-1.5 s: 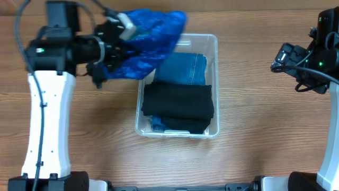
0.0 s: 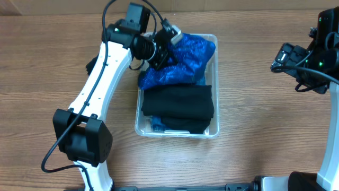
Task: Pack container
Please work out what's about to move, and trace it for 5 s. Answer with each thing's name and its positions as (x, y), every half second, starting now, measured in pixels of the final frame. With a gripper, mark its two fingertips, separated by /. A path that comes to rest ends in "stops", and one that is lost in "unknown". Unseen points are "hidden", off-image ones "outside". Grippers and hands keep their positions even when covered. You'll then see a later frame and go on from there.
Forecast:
sparkly blue cloth: (177, 62) (179, 55) (180, 49) (181, 42) (181, 49) (182, 57) (183, 62) (184, 64) (183, 65) (183, 65) (179, 66)
robot's left gripper: (174, 58)/(175, 59) (174, 27)/(176, 26) (179, 49)/(181, 47) (174, 42)/(175, 39) (176, 46)/(177, 43) (177, 52)/(177, 49) (181, 69)/(184, 46) (188, 78)/(192, 51) (188, 49)/(197, 36) (183, 68)/(186, 68) (180, 83)/(180, 83)

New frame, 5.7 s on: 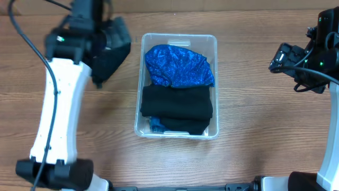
small rolled black cloth: (108, 60) (108, 60) (108, 60) (109, 60) (113, 62) (116, 62) (127, 60) (151, 56) (179, 71) (177, 74) (181, 80)
robot's left gripper: (94, 47)/(121, 34) (62, 50)/(84, 38) (78, 59)/(98, 55) (87, 62)/(104, 59) (103, 74)/(113, 69) (112, 75)/(113, 74) (112, 66)/(112, 65) (130, 47)/(131, 47) (164, 84)/(164, 85) (164, 84)/(164, 85) (164, 93)/(164, 94)

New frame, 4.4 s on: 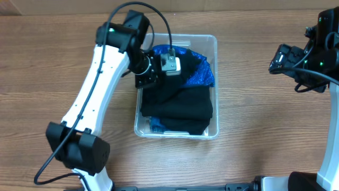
small rolled black cloth: (176, 73) (180, 79) (185, 84) (183, 84) (178, 81) (173, 78) stops
robot's left gripper: (162, 83)/(162, 84) (163, 93)/(163, 94) (168, 92)/(167, 93) (159, 74)/(158, 75) (158, 75)/(155, 81) (156, 18)/(159, 47) (173, 64)/(173, 64) (174, 77)/(174, 77) (170, 86)/(170, 86) (153, 53)/(170, 54) (78, 48)/(109, 38)
robot's right gripper: (273, 66)/(303, 78) (273, 66)/(303, 78) (272, 66)/(303, 78) (273, 66)/(303, 78) (273, 66)/(303, 78) (273, 66)/(303, 78) (273, 66)/(303, 78) (273, 66)/(303, 79) (272, 66)/(303, 79) (270, 64)/(300, 75) (256, 44)/(285, 51)

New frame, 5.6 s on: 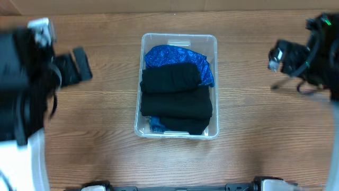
robot's left gripper: (50, 69)/(86, 59) (59, 133)/(95, 125) (65, 153)/(99, 144) (65, 153)/(99, 144) (65, 153)/(99, 144) (65, 153)/(99, 144) (65, 153)/(99, 144) (65, 153)/(99, 144) (65, 147)/(98, 137) (85, 115)/(113, 113) (92, 113)/(119, 112)
robot's right gripper: (271, 57)/(306, 66) (265, 113)/(298, 120) (262, 126)/(294, 133) (264, 117)/(296, 123) (250, 109)/(284, 103) (229, 113)/(257, 104) stops

